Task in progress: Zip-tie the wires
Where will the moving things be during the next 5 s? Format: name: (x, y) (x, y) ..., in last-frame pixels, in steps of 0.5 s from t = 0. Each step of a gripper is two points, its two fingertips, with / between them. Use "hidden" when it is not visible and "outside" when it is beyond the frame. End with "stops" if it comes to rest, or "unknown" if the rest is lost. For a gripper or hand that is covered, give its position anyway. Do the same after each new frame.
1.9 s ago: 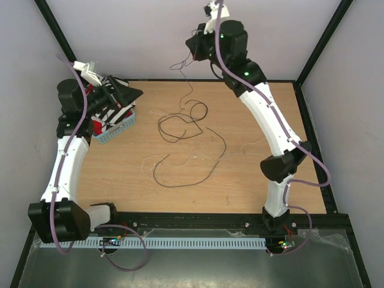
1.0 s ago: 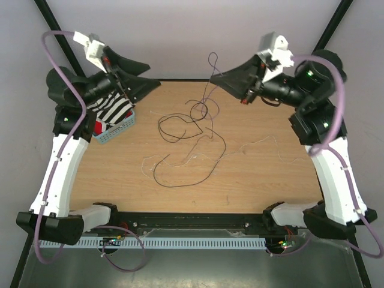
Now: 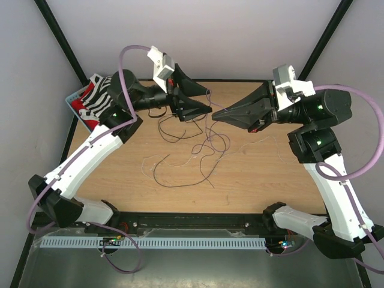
thin purple wire: (210, 139) (213, 136) (207, 126) (179, 116) (173, 111) (182, 108) (186, 106) (182, 109) (177, 109) (175, 109) (189, 115)
robot's left gripper: (210, 91)/(212, 107) (209, 94)/(209, 95) (167, 54)/(167, 55) (175, 50)/(175, 50) (174, 47)/(175, 47) (174, 47)/(175, 48) (174, 48)/(175, 48) (174, 49)/(174, 49) (171, 48)/(172, 48) (168, 47)/(168, 47) (132, 62)/(133, 62)
robot's right gripper: (213, 113)/(213, 113) (209, 113)/(209, 113) (208, 93)/(208, 93) (213, 89)/(234, 77) (207, 138)/(222, 127) (185, 153)/(195, 139) (182, 140)/(193, 127) (185, 149)/(196, 136) (180, 146)/(191, 136) (181, 148)/(182, 147) (218, 112)/(218, 112)

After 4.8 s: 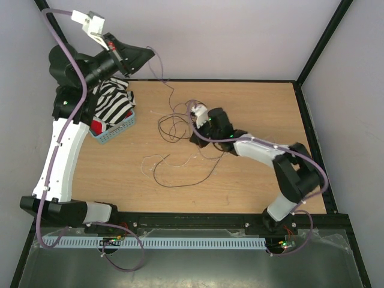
thin purple wire: (175, 114) (208, 116) (224, 128) (227, 144) (230, 150) (227, 137) (219, 139) stops
robot's left gripper: (152, 50)/(152, 50) (130, 93)/(130, 93) (126, 133)/(126, 133) (142, 150)/(142, 150) (147, 163)/(148, 162) (148, 167)/(150, 166) (159, 152)/(165, 153) (167, 166)/(174, 167) (170, 166)/(177, 166) (172, 164)/(179, 164) (176, 163)/(178, 163)
robot's right gripper: (191, 139)/(191, 139) (268, 107)/(268, 107) (313, 128)/(313, 128) (311, 134)/(311, 134) (304, 140)/(304, 140) (294, 138)/(302, 145) (286, 121)/(300, 130) (270, 120)/(285, 127) stops

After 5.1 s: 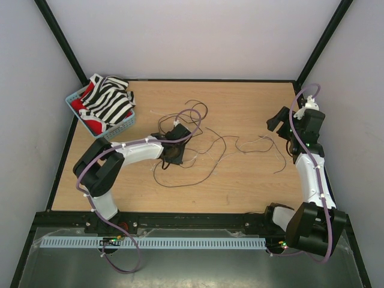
thin white wire: (215, 160) (215, 160) (215, 160) (215, 160) (215, 160) (214, 160) (212, 162) (210, 165) stops
robot's left gripper: (177, 163)/(178, 163) (160, 165)/(161, 165) (165, 143)/(173, 145) (175, 146)/(182, 149) (178, 152)/(181, 153) (178, 144)/(178, 144) (161, 158)/(162, 158) (152, 168)/(155, 169) (141, 159)/(155, 162) (131, 137)/(150, 143) (131, 140)/(151, 146)
robot's right gripper: (268, 121)/(283, 128) (259, 122)/(273, 127) (248, 123)/(264, 127) (248, 123)/(264, 127) (249, 123)/(264, 127) (249, 123)/(264, 127) (249, 122)/(265, 126) (249, 123)/(265, 127) (225, 128)/(240, 130) (199, 120)/(213, 122) (190, 132)/(205, 134)

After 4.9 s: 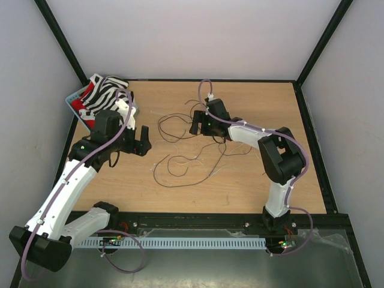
black wire: (187, 122) (183, 117) (180, 113) (193, 67) (198, 52) (205, 82) (207, 105) (203, 111) (194, 118) (186, 124) (179, 126)
robot's left gripper: (130, 139)/(150, 145) (132, 141)/(152, 148) (128, 125)/(148, 130) (124, 99)/(142, 100) (129, 81)/(144, 84) (152, 83)/(165, 92) (158, 76)/(169, 85) (165, 93)/(165, 93) (168, 102)/(168, 102) (163, 79)/(163, 79) (163, 75)/(163, 75)
robot's right gripper: (191, 131)/(206, 132) (189, 131)/(201, 133) (189, 111)/(189, 111) (191, 56)/(191, 56) (204, 39)/(204, 39) (214, 61)/(214, 61) (208, 79)/(208, 79) (214, 73)/(214, 73) (200, 100)/(200, 100) (193, 114)/(202, 105) (176, 133)/(185, 123)

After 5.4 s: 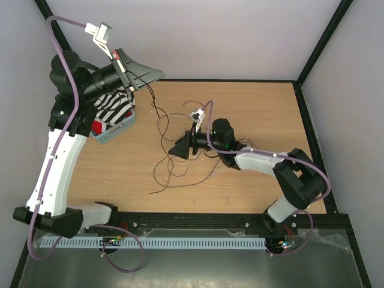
black wire: (164, 133) (165, 132) (169, 132) (170, 129) (171, 127) (171, 124) (170, 118) (190, 121) (207, 126) (207, 141) (206, 146)
robot's left gripper: (162, 72)/(162, 72) (161, 70)/(161, 70) (160, 69)/(161, 69) (160, 69)/(160, 69) (160, 68)/(160, 68) (158, 68)/(158, 68) (155, 71)/(155, 71) (158, 124)/(158, 124) (166, 161)/(166, 161) (164, 170)/(164, 170) (157, 175)/(160, 176)
robot's right gripper: (169, 151)/(175, 143) (163, 156)/(168, 149) (165, 158)/(170, 150) (177, 156)/(189, 145) (179, 163)/(188, 151) (177, 158)/(178, 157) (184, 151)/(184, 151) (239, 135)/(239, 135) (272, 125)/(272, 125) (273, 132)/(273, 132) (269, 137)/(269, 137)

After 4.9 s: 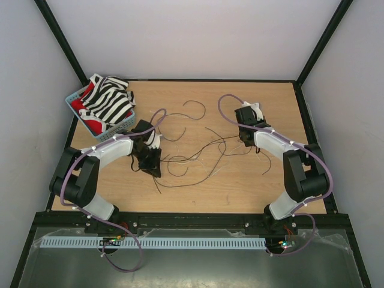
black wire: (206, 146) (208, 140) (211, 132) stops
grey wire: (177, 114) (177, 114) (177, 114) (177, 114) (177, 114) (177, 114) (177, 114) (176, 113) (180, 104) (188, 89) (196, 73)
robot's left gripper: (158, 176)/(160, 176) (153, 176)/(160, 176) (146, 176)/(160, 177) (145, 146)/(161, 151) (131, 117)/(152, 125) (127, 120)/(148, 129) (130, 122)/(150, 131) (130, 122)/(150, 131) (130, 116)/(149, 126) (130, 90)/(150, 103) (136, 70)/(155, 87)
robot's right gripper: (270, 137)/(270, 137) (268, 139)/(270, 139) (260, 141)/(271, 138) (248, 129)/(269, 126) (214, 113)/(233, 110) (200, 102)/(213, 100) (201, 107)/(210, 106) (204, 109)/(204, 109) (199, 84)/(199, 84) (206, 43)/(206, 43) (212, 30)/(212, 30)

